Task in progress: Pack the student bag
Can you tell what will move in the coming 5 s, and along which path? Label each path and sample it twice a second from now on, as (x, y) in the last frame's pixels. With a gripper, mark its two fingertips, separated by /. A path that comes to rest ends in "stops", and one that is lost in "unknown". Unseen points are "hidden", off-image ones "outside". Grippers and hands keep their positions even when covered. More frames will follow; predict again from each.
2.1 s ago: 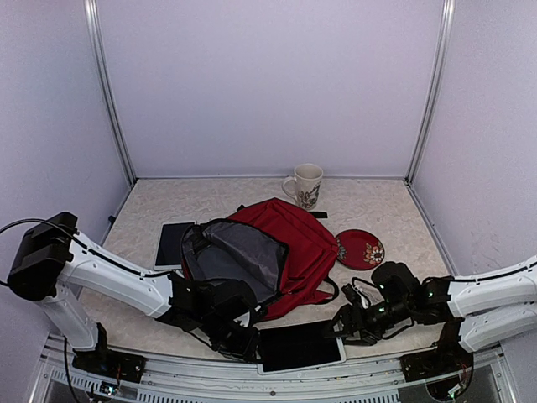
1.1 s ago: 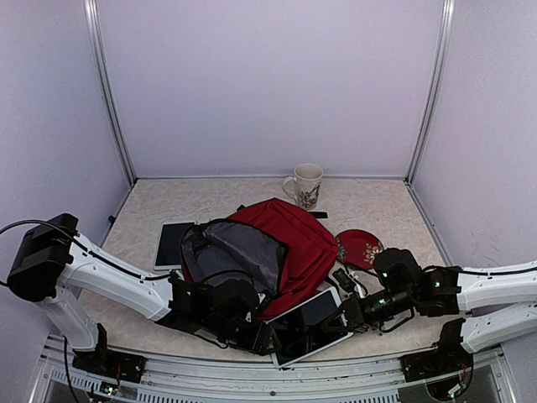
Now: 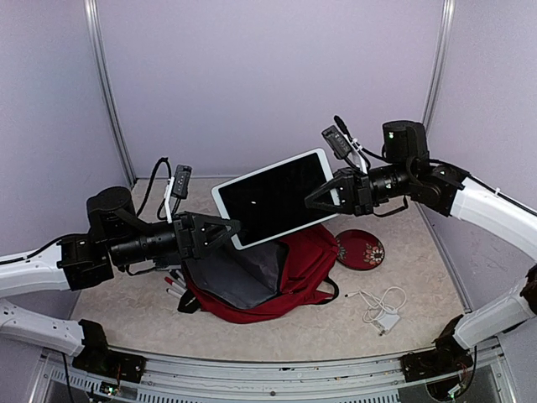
white tablet with black screen: (277, 199) (267, 197) (265, 197) (252, 222) (205, 265) (204, 268) (206, 268) (218, 255) (232, 260) (240, 265) (248, 267)
robot's left gripper: (226, 222)/(239, 225) (238, 219)/(239, 222) (236, 214)/(236, 215) (227, 232)/(227, 232) (191, 276)/(193, 275) (191, 274)/(192, 272) (191, 274)/(192, 273) (208, 262)/(209, 261) (230, 262)/(242, 240) (205, 256)/(236, 243) (152, 237)/(181, 221)
robot's right gripper: (306, 202)/(305, 201) (301, 197)/(299, 196) (300, 192)/(298, 191) (289, 188)/(290, 180) (276, 229)/(292, 226) (268, 258)/(277, 256) (244, 226)/(244, 226) (231, 219)/(232, 219) (234, 219)/(234, 219) (251, 213)/(252, 213) (285, 215)/(285, 215)

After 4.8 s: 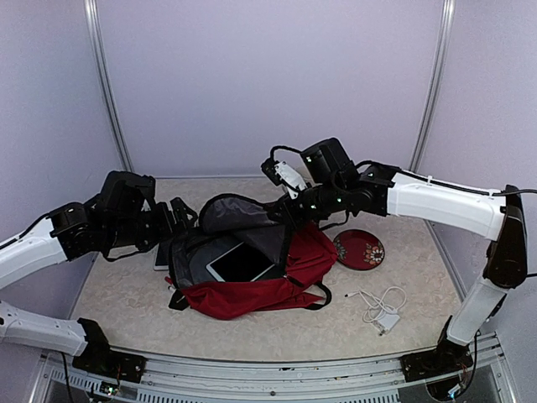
white tablet with black screen: (240, 265) (258, 268) (262, 279) hidden hidden hidden hidden hidden hidden hidden hidden
red backpack: (251, 259) (264, 264) (269, 269) (272, 271) (281, 273) (293, 277) (305, 281) stops
red floral plate: (359, 249) (364, 248) (367, 247) (367, 247) hidden hidden (378, 236) (378, 236) hidden hidden hidden
robot's left gripper: (167, 232)/(197, 216) (153, 250)/(182, 237) (158, 263)/(187, 252) (186, 278)/(216, 275) (239, 296)/(257, 300) (260, 286)/(291, 298) (183, 241)/(210, 233) (195, 251)/(210, 244) (191, 247)/(206, 239) stops
robot's right gripper: (270, 215)/(270, 214) (309, 206)/(310, 206) (315, 221)/(323, 215) (307, 250)/(322, 242) (314, 273)/(332, 268) (298, 256)/(315, 251) (243, 231)/(259, 229) (218, 241)/(230, 241) (225, 240)/(240, 240) (218, 240)/(233, 242) (219, 237)/(231, 244)

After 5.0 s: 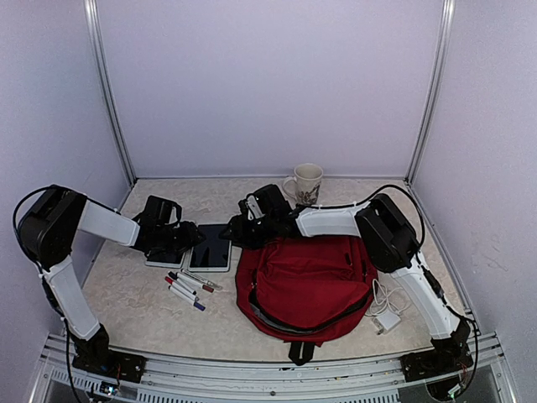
white tablet with black screen: (211, 247) (231, 249) (230, 249) (230, 249) (230, 249) (229, 250) (229, 253) (234, 253) stops
red backpack: (305, 281) (305, 281) (306, 281) (308, 282) (315, 283) (315, 284) (314, 286) (308, 287) (308, 287) (313, 286) (335, 279)
red floral plate: hidden (378, 236) (378, 236) hidden (383, 237) hidden (388, 236) (388, 236) (388, 236) (388, 236) (400, 234)
white charger with cable: (388, 310) (388, 310) (388, 310) (388, 310) (393, 311) (393, 312) (394, 312) (394, 312) (394, 312) (394, 312) (408, 316)
robot's left gripper: (194, 246)/(206, 239) (211, 253)/(222, 246) (202, 255)/(216, 247) (196, 255)/(212, 247) (201, 252)/(215, 246) (208, 251)/(221, 245) (213, 254)/(224, 247) (212, 255)/(225, 248) (196, 250)/(213, 242) (200, 230)/(219, 224) (208, 224)/(228, 222)
robot's right gripper: (219, 237)/(231, 245) (212, 246)/(224, 252) (225, 223)/(237, 225) (251, 242)/(259, 240) (243, 244)/(258, 240) (233, 245)/(247, 245) (219, 246)/(230, 252) (254, 235)/(267, 238) (219, 263)/(232, 258) (251, 284)/(263, 279) (281, 267)/(293, 261)

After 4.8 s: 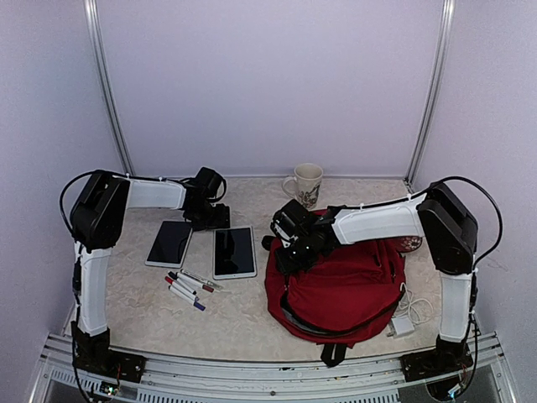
white tablet with black screen: (234, 253) (235, 255) (240, 270) (246, 290) (255, 317) (257, 324) (257, 324) (257, 324) (257, 324) (255, 324) (245, 323)
robot's left gripper: (207, 227)/(228, 224) (212, 228)/(226, 229) (216, 239)/(229, 240) (220, 254)/(234, 256) (220, 278)/(238, 283) (215, 295)/(237, 302) (210, 324)/(232, 330) (198, 334)/(220, 340) (210, 330)/(232, 338) (209, 330)/(230, 337) (214, 329)/(234, 335)
robot's right gripper: (278, 268)/(291, 263) (252, 272)/(264, 264) (257, 273)/(271, 269) (255, 277)/(268, 272) (260, 282)/(274, 278) (258, 313)/(271, 305) (278, 335)/(294, 326) (264, 344)/(278, 334) (274, 334)/(292, 326) (264, 336)/(281, 330) (252, 335)/(268, 331)

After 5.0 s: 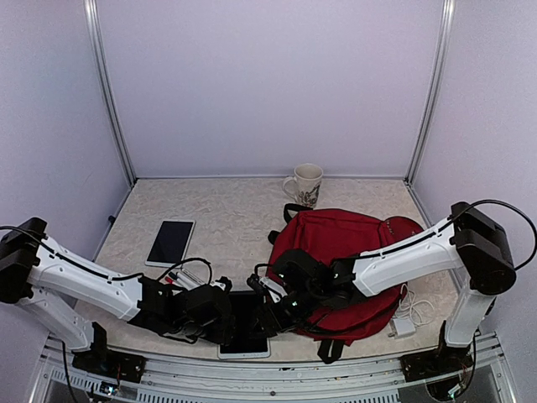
white tablet with black screen: (244, 323) (247, 323) (247, 323) (247, 319) (244, 311) (236, 300) (234, 294) (249, 291) (266, 294) (268, 294) (265, 288)
robot's left gripper: (215, 328)/(235, 334) (217, 328)/(237, 332) (204, 335)/(225, 337) (220, 333)/(230, 332) (222, 330)/(235, 328) (219, 321)/(232, 319) (222, 321)/(235, 318) (232, 316)/(245, 315) (242, 307)/(255, 306) stops
robot's right gripper: (248, 335)/(263, 331) (241, 330)/(255, 325) (258, 345)/(276, 339) (253, 337)/(272, 334) (252, 327)/(271, 324) (240, 294)/(258, 292) (239, 287)/(256, 286) (257, 293)/(274, 293) (275, 311)/(289, 309) (269, 312)/(288, 312) (272, 299)/(277, 299)

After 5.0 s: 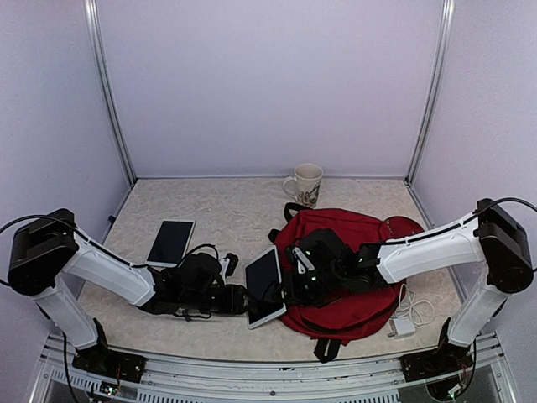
white tablet with black screen: (265, 287) (267, 294) (268, 297) (285, 288) (340, 230) (357, 224) (356, 231) (355, 233) (353, 233) (354, 232) (362, 227)
robot's left gripper: (242, 304)/(255, 304) (221, 306)/(239, 308) (222, 270)/(245, 282) (244, 271)/(259, 296) (282, 249)/(300, 269) (329, 324)/(333, 336) (321, 309)/(328, 323) (333, 295)/(342, 312) (342, 298)/(352, 319) (319, 303)/(322, 310) (304, 258)/(304, 258)
robot's right gripper: (272, 298)/(276, 299) (280, 299)/(282, 299) (287, 300)/(288, 298) (307, 295)/(308, 293) (366, 232)/(368, 231) (374, 235)/(375, 234) (372, 240)/(374, 239) (372, 241)/(374, 240) (370, 241)/(372, 241) (370, 242)/(372, 241) (383, 235)/(384, 235)

